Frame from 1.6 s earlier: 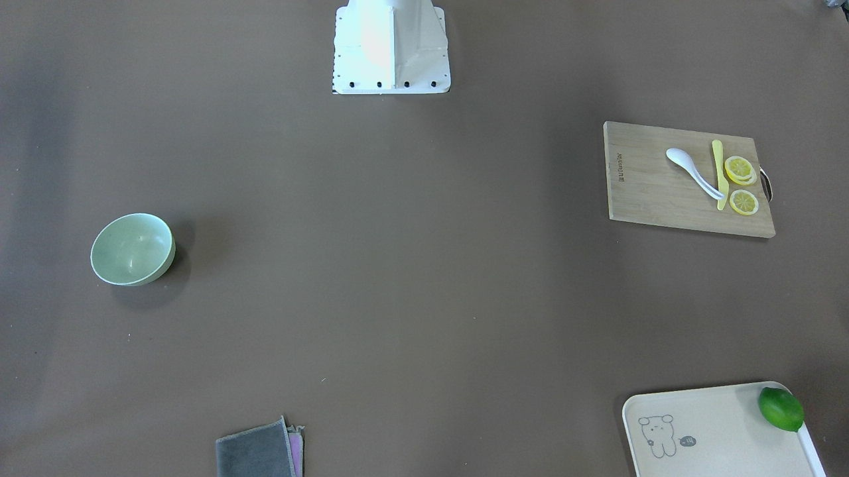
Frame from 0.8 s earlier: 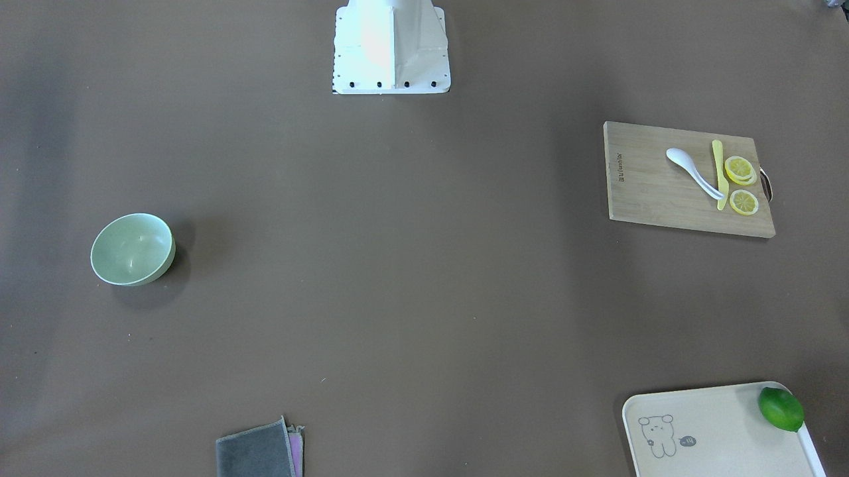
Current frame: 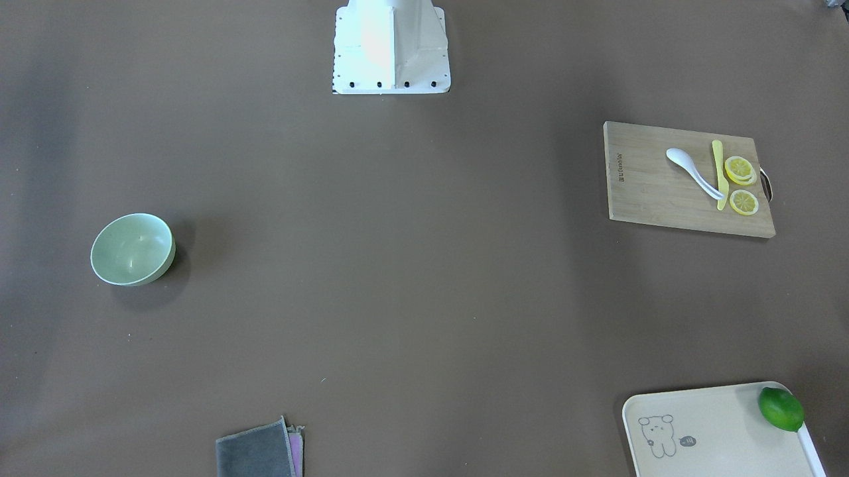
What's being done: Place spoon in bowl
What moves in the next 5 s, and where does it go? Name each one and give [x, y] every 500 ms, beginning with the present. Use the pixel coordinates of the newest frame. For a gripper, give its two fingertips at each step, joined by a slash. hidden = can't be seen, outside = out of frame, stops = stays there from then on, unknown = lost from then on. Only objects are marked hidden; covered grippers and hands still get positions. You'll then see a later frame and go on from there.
pale green bowl: [133, 249] [133, 249] [133, 249] [133, 249] [139, 244] [146, 238] [172, 231] [250, 218] [328, 205] [372, 203] [389, 212]
robot's left gripper: outside outside outside outside outside outside outside outside outside/[813, 157] [789, 148]/[755, 161] [760, 160]/[727, 176]
robot's right gripper: outside outside [51, 196]/outside [91, 223]/[36, 241] [120, 235]/[70, 251] [121, 243]/[93, 252] [131, 237]/[129, 238] [223, 218]/[221, 218] [311, 204]/[309, 205] [351, 205]/[348, 205] [373, 215]/[371, 215]

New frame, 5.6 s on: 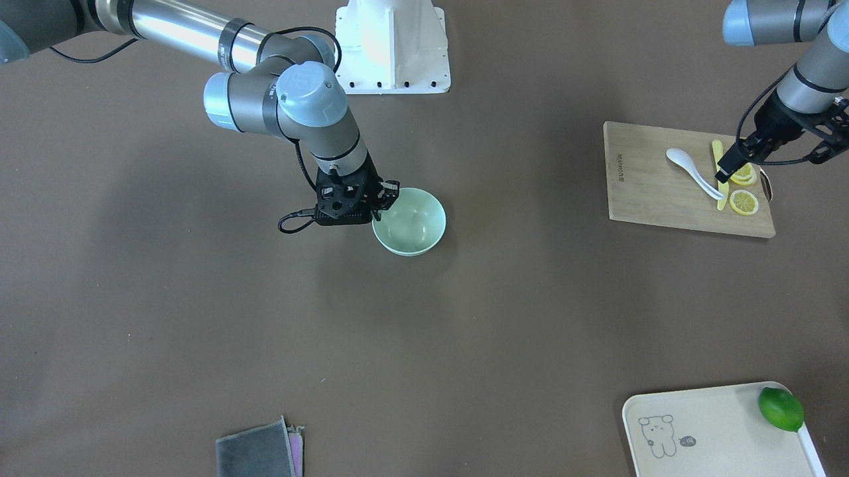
white soup spoon: [692, 171] [692, 171] [692, 171] [692, 171] [692, 172] [691, 172] [642, 184] [582, 198] [523, 213] [482, 235] [441, 258]
robot's left gripper: [755, 163]/[722, 179] [744, 164]/[712, 182] [716, 164]/[685, 183] [706, 160]/[678, 178] [700, 158]/[678, 172] [692, 163]/[680, 170] [687, 161]/[677, 167] [628, 186]/[617, 191] [493, 197]/[480, 203] [427, 220]/[413, 226] [434, 213]/[404, 222]
robot's right gripper: [380, 219]/[372, 219] [377, 223]/[337, 225] [353, 208]/[303, 217] [331, 202]/[280, 215] [327, 202]/[275, 214] [325, 201]/[273, 212] [319, 201]/[268, 211] [273, 212]/[222, 218] [238, 222]/[184, 228] [221, 220]/[168, 225] [205, 223]/[151, 224]

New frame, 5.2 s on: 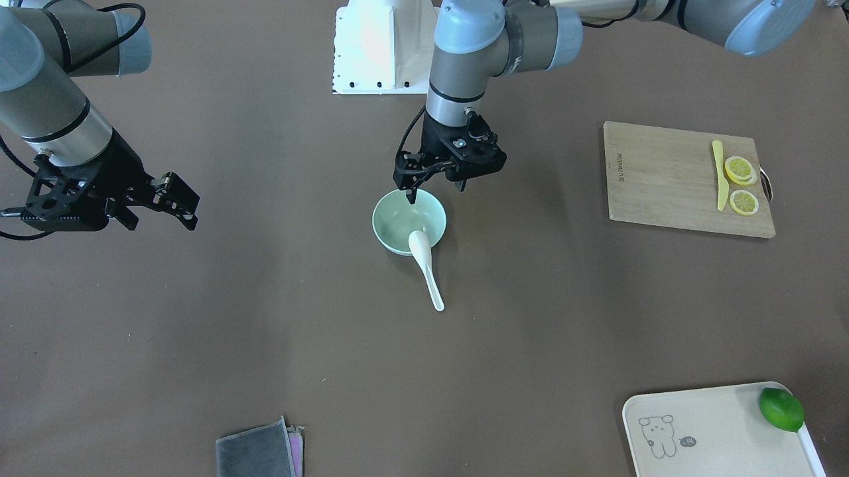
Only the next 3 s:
robot's left gripper: [455, 192]/[411, 203] [504, 171]/[454, 175] [525, 174]/[474, 178] [657, 187]/[599, 191] outside/[798, 190] outside outside
robot's right gripper: [193, 225]/[139, 225] [165, 221]/[110, 220] [158, 219]/[104, 218] [107, 191]/[53, 193] outside outside outside

